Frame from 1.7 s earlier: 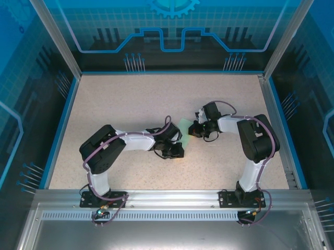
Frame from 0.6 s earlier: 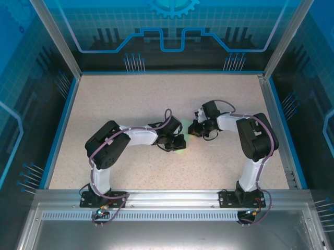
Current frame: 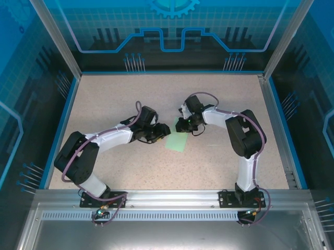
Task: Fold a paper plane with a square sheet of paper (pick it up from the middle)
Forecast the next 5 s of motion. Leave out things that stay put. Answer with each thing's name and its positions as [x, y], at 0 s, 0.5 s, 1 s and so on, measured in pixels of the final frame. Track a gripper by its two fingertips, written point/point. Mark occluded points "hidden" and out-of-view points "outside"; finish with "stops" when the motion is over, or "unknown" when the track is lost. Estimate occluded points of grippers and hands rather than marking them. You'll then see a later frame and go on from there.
light green folded paper: [178, 134] [178, 134] [178, 135] [174, 140] stops
robot's left gripper: [163, 137]/[169, 134] [155, 144]/[164, 139] [157, 146]/[166, 140] [158, 148]/[167, 142] [162, 156]/[171, 151] [163, 158]/[173, 152] [166, 155]/[175, 150] [169, 151]/[176, 146] [173, 147]/[178, 144] [173, 146]/[175, 145] [173, 147]/[174, 146]
robot's right gripper: [177, 131]/[179, 131] [183, 124]/[190, 124] [179, 127]/[186, 127] [168, 133]/[175, 132] [169, 133]/[176, 132] [170, 132]/[176, 132] [170, 132]/[176, 132] [170, 132]/[176, 132] [173, 128]/[180, 129] [180, 139]/[185, 140] [176, 142]/[180, 142]

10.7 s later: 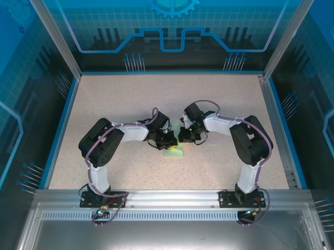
robot's right gripper: [180, 141]/[182, 141] [181, 142]/[182, 142] [181, 142]/[182, 142] [180, 142]/[182, 142] [176, 150]/[177, 150] [176, 153]/[177, 153] [177, 153]/[178, 153] [179, 154]/[180, 153] stops

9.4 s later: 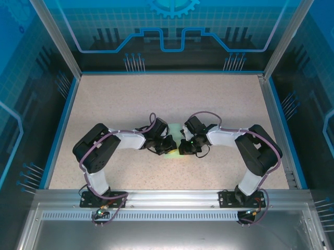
robot's left gripper: [175, 150]/[176, 149] [174, 149]/[175, 148] [167, 142]/[167, 142] [159, 134]/[159, 134] [172, 141]/[173, 141] [169, 143]/[170, 143] [169, 143]/[170, 143] [169, 143]/[169, 143] [170, 143]/[170, 143] [170, 139]/[174, 137] [165, 141]/[170, 139]
robot's right gripper: [181, 154]/[182, 154] [181, 154]/[182, 154] [181, 154]/[182, 154] [181, 154]/[182, 154] [181, 154]/[182, 154] [181, 154]/[182, 154] [175, 147]/[176, 147] [175, 149]/[175, 149] [186, 156]/[186, 156] [186, 143]/[191, 143] [177, 140]/[182, 140]

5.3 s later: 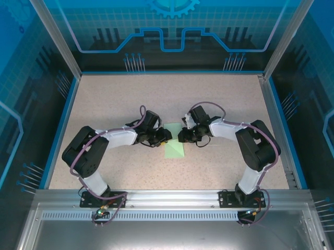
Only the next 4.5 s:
robot's right gripper: [179, 140]/[181, 140] [181, 140]/[182, 140] [181, 141]/[182, 141] [181, 141]/[182, 141] [181, 141]/[182, 141] [181, 141]/[182, 141] [181, 141]/[182, 141] [181, 139]/[183, 139] [179, 141]/[181, 141] [176, 150]/[177, 150]

